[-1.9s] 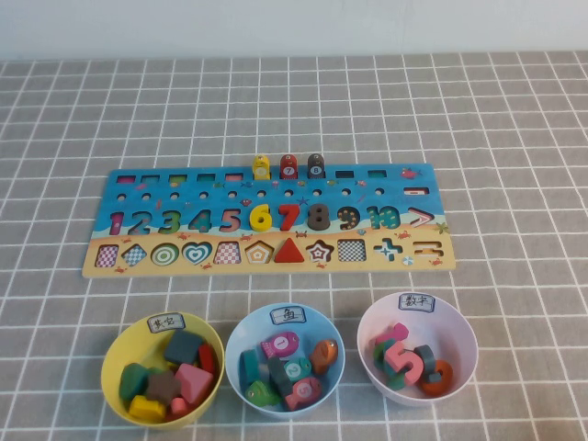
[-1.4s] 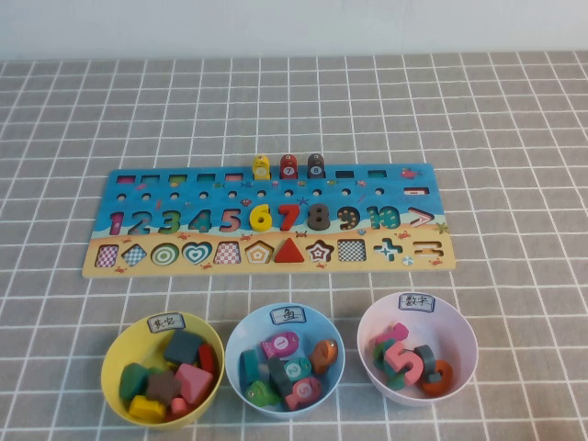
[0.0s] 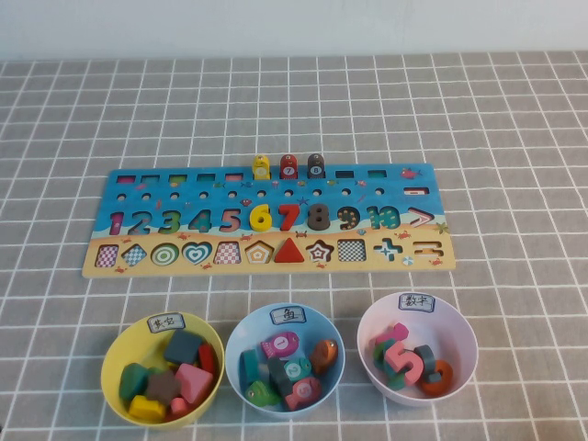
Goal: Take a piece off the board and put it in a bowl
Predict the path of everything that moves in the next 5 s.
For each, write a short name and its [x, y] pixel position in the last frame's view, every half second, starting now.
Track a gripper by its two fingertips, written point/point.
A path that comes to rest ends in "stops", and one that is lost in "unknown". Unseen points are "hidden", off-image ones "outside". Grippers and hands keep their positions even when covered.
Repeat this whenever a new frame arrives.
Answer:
robot's left gripper: outside [27, 277]/[27, 277] [94, 188]/[94, 188] [213, 146]/[213, 146] [274, 144]/[274, 144] [263, 136]/[286, 139] [254, 149]/[281, 153] [255, 157]/[282, 160] [252, 165]/[278, 168] [253, 165]/[276, 168] [257, 166]/[272, 167]

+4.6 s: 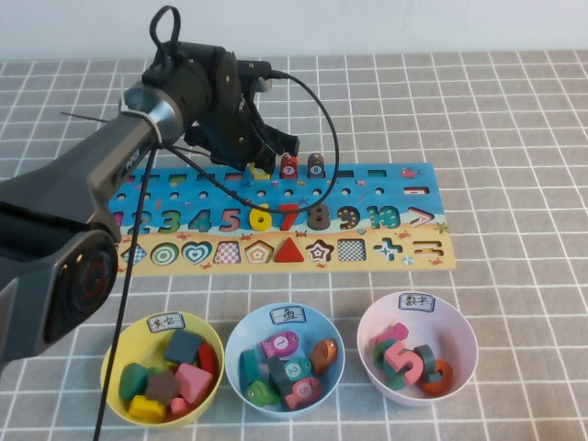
yellow wooden fish piece: [260, 167] [258, 167] [258, 153] [250, 142] [238, 73] [176, 152] [159, 250] [191, 344] [285, 364] [288, 355] [291, 363]
robot's left gripper: [254, 165]/[275, 168] [257, 166]/[272, 168] [258, 155]/[273, 157] [251, 142]/[266, 144] [238, 68]/[255, 71] [180, 103]/[200, 108] [114, 267]/[136, 273] [170, 322]/[188, 328] [279, 350]/[298, 360] [277, 353]/[296, 361] [287, 355]/[305, 363]

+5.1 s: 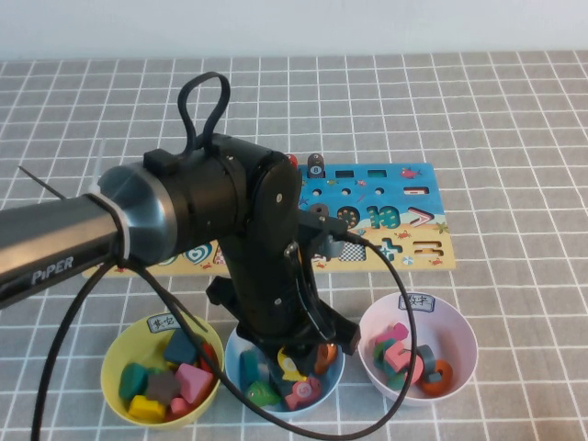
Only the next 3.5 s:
robot's left gripper: [286, 358]/[305, 366] [281, 356]/[311, 368] [277, 324]/[298, 335] [275, 265]/[275, 265] [219, 316]/[219, 316] [201, 348]/[201, 348] [174, 312]/[174, 312] outside

